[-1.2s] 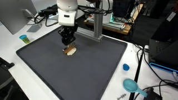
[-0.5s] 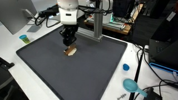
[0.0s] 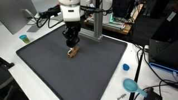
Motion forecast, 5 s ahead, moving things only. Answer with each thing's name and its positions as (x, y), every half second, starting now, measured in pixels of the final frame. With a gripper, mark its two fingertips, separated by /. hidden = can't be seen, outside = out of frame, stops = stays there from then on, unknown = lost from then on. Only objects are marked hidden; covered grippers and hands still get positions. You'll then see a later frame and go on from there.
wooden dough roller: (73, 48) (78, 50) (76, 48) (74, 45) (74, 46) (71, 44) (68, 42) (65, 38) (70, 25) (75, 12) (80, 13)
gripper: (72, 42)/(76, 38) (75, 43)/(79, 39) (77, 42)/(81, 39) (73, 38)/(77, 34) (73, 40)/(77, 37) (72, 41)/(75, 37) (67, 41)/(71, 38) (61, 31)/(67, 29) outside outside outside

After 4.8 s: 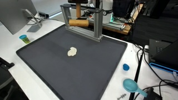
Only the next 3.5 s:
wooden dough roller: (78, 14) (81, 11) (81, 12) (84, 12) (86, 12) (87, 13) (88, 15) (88, 16)
gripper: outside outside outside outside outside outside outside/(89, 1) (84, 1)/(92, 2)

